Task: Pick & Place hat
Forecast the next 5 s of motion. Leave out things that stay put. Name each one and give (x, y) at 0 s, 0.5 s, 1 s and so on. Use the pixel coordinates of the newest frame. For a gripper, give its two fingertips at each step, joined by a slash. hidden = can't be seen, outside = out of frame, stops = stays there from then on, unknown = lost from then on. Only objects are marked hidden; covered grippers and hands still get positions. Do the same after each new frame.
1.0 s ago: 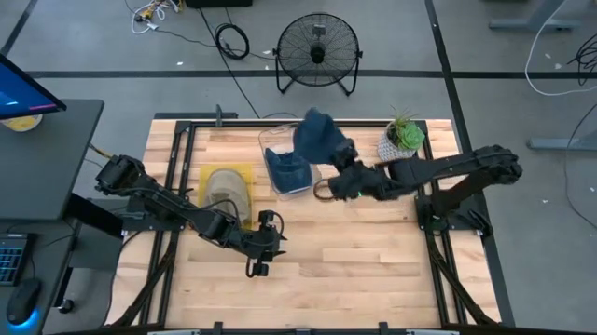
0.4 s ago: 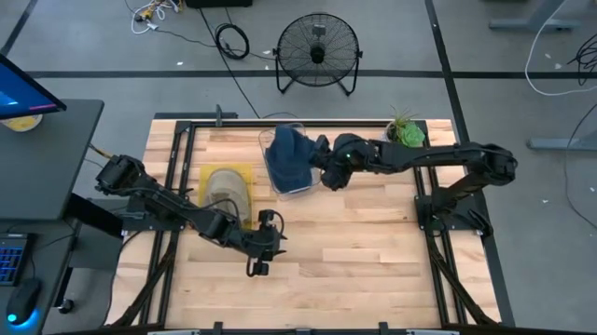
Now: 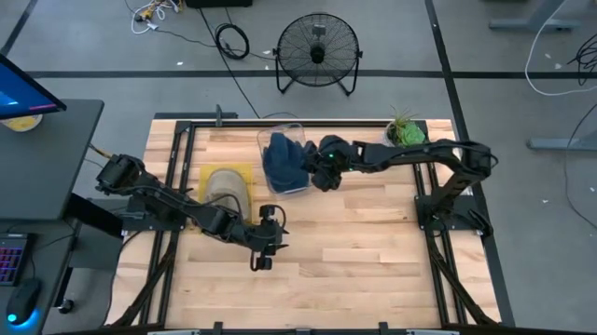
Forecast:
robot's left gripper: (288, 235)/(287, 246) (287, 234)/(287, 245) (288, 233)/(287, 244) (282, 201)/(284, 210) (261, 184)/(262, 189) (225, 176)/(225, 176) (221, 186)/(221, 186) (229, 202)/(229, 202) (231, 205)/(231, 205) stops
robot's right gripper: (304, 171)/(304, 170) (306, 176)/(305, 174) (308, 172)/(305, 164) (307, 166)/(305, 156) (336, 184)/(336, 181) (362, 193)/(362, 193) (374, 194)/(374, 194) (375, 198)/(375, 198) stops

